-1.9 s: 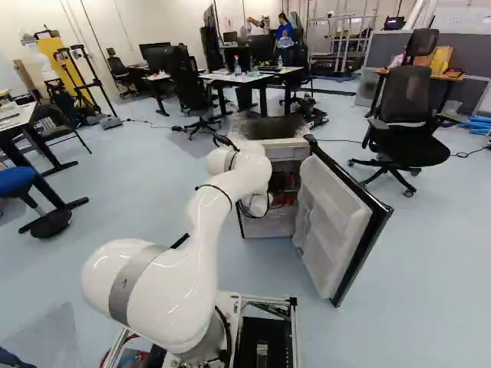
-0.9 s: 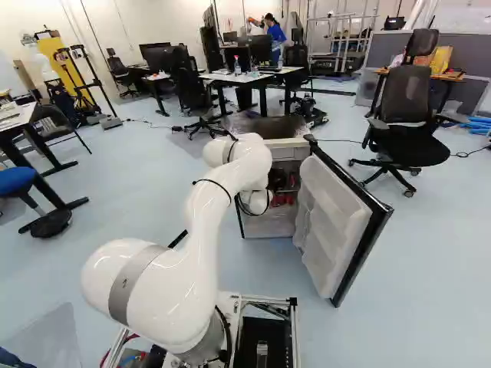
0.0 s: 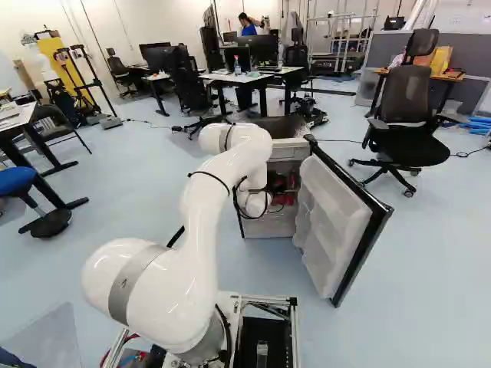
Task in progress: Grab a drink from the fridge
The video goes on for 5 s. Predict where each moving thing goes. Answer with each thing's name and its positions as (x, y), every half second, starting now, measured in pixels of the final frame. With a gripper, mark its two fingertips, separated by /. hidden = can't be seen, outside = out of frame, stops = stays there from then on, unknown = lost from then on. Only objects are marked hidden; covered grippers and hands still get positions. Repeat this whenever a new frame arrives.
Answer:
red soda can: (281, 179) (278, 181) (275, 182) (272, 182) (268, 180) (264, 177) (260, 173) (256, 167) (254, 161) (254, 154) (254, 148)
black two-finger gripper with red tips: (276, 181)/(285, 181) (274, 182)/(284, 182) (270, 184)/(282, 184) (267, 184)/(279, 184) (262, 182)/(276, 182) (258, 179)/(272, 179) (253, 175)/(269, 175) (249, 169)/(265, 169) (247, 162)/(264, 162) (247, 155)/(263, 155) (247, 149)/(263, 149)

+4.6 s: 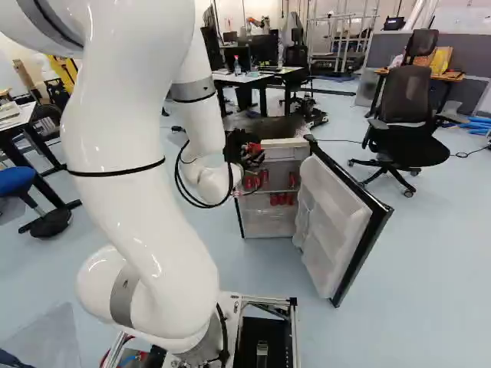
red soda can: (254, 153) (254, 146) (254, 139) (254, 132) (255, 128) (255, 127) stops
black two-finger gripper with red tips: (247, 154)/(263, 154) (247, 147)/(263, 147) (247, 140)/(263, 140) (247, 134)/(263, 134) (248, 130)/(263, 130) (248, 128)/(263, 128) stops

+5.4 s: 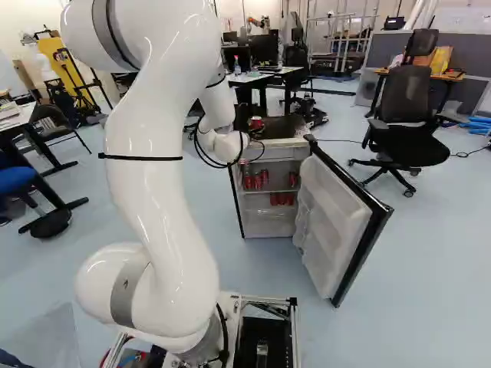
black two-finger gripper with red tips: (250, 128)/(264, 128) (250, 128)/(264, 128) (250, 129)/(264, 129) (249, 129)/(265, 129) (244, 130)/(269, 130) (240, 131)/(272, 131) (242, 134)/(275, 133) (250, 129)/(284, 128) (263, 124)/(297, 123) (279, 121)/(313, 123) (295, 121)/(328, 126)

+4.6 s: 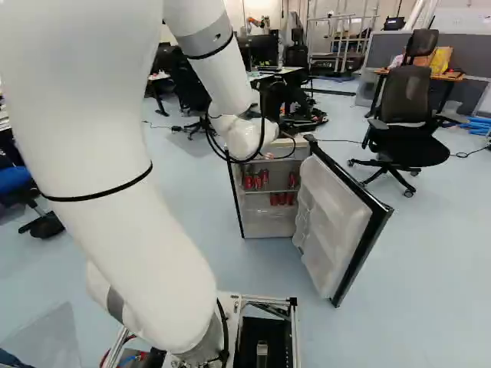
black two-finger gripper with red tips: (282, 120)/(316, 123) (298, 121)/(331, 127) (306, 125)/(337, 137) (313, 129)/(343, 146) (320, 131)/(350, 152) (325, 132)/(357, 155) (331, 134)/(364, 159) (338, 136)/(371, 163) (346, 140)/(378, 169) (352, 146)/(383, 176) (356, 157)/(384, 187)

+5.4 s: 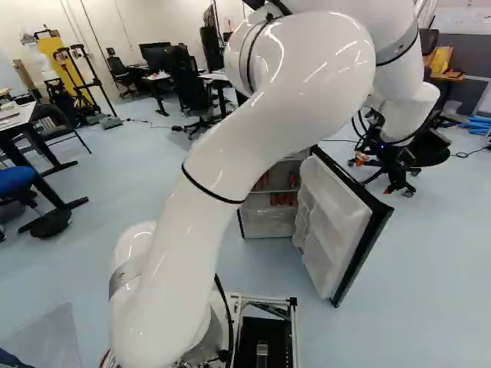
black mini fridge door with white lining: (337, 222) (337, 222) (337, 222) (336, 223) (330, 224) (321, 224) (310, 225) (298, 224) (290, 222) (285, 219) (280, 217)
black two-finger gripper with red tips: (358, 164)/(384, 193) (357, 170)/(382, 199) (354, 173)/(381, 201) (349, 175)/(376, 203) (343, 179)/(368, 209) (336, 182)/(358, 215) (327, 185)/(349, 218) (317, 187)/(339, 219) (307, 189)/(329, 219) (296, 190)/(320, 219) (285, 191)/(310, 219)

